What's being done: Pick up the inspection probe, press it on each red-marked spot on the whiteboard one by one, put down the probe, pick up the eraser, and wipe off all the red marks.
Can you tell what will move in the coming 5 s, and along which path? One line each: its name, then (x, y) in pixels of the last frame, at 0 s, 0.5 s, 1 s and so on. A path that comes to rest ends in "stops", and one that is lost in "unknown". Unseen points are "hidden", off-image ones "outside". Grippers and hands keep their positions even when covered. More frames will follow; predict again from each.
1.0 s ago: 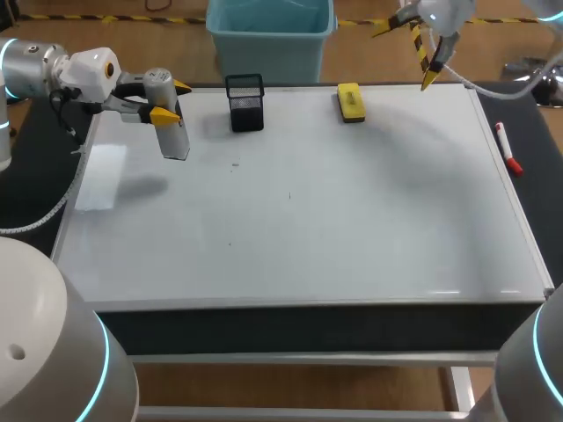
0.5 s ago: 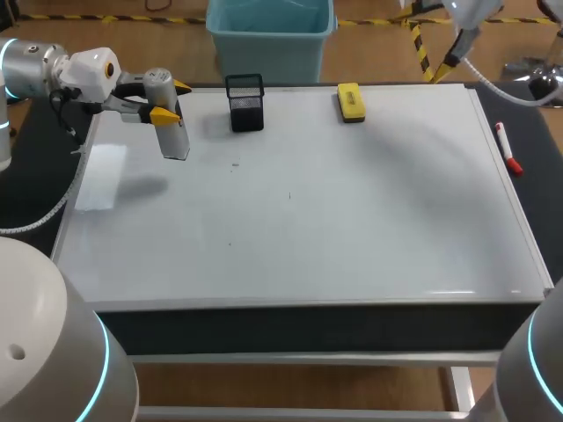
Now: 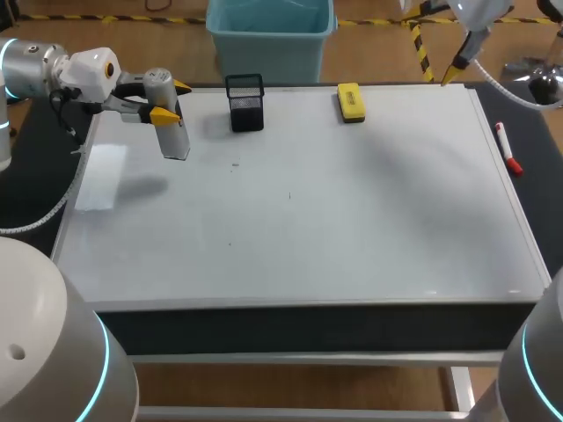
gray cylindrical inspection probe: (167, 114) (167, 114) (190, 88) (214, 62) (234, 40) (240, 40) (243, 46) (245, 54) (245, 65) (245, 72) (245, 80)
robot's left gripper: (178, 100) (178, 100) (183, 82) (215, 37) (249, 22) (253, 25) (256, 30) (258, 37) (256, 49) (256, 58) (257, 65)

